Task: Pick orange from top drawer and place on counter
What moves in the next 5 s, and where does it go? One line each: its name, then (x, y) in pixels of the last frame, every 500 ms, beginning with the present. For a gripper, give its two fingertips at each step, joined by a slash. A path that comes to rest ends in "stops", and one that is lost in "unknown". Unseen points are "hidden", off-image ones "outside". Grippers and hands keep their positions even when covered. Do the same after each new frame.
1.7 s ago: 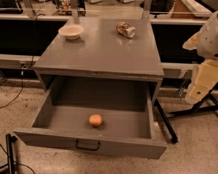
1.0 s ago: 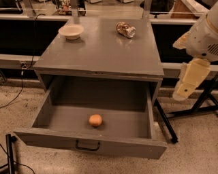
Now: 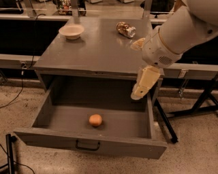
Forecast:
robot gripper: (135, 98)/(132, 47) (126, 104)/(123, 57) (116, 109)/(115, 67) (109, 114)/(112, 72) (106, 115)/(110, 74) (104, 117)/(106, 77) (100, 127)/(97, 88) (97, 128)/(95, 98) (96, 126)/(95, 107) (96, 127)/(95, 110) (95, 127)/(94, 113)

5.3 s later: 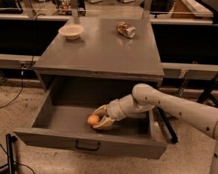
orange: (94, 121) (92, 118) (92, 111) (96, 99) (100, 85) (104, 70) (107, 58) (107, 59) (106, 59) (109, 52) (110, 45)
robot gripper: (94, 127)/(93, 114) (92, 125)/(91, 112) (93, 118)/(91, 104) (97, 106)/(95, 91) (100, 93)/(98, 78) (102, 76)/(104, 64) (104, 64)/(108, 54) (104, 64)/(108, 54) (103, 65)/(108, 55) (105, 57)/(110, 48) (106, 49)/(111, 41)

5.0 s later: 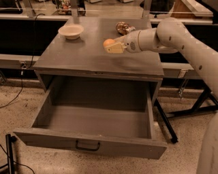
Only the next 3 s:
orange: (110, 45) (109, 45) (110, 48) (110, 49) (109, 50) stops
robot gripper: (106, 49)/(111, 41) (106, 49)/(111, 41) (107, 52)/(112, 45) (107, 53)/(112, 46) (106, 54)/(111, 47) (102, 58)/(116, 42) (100, 59)/(117, 39)

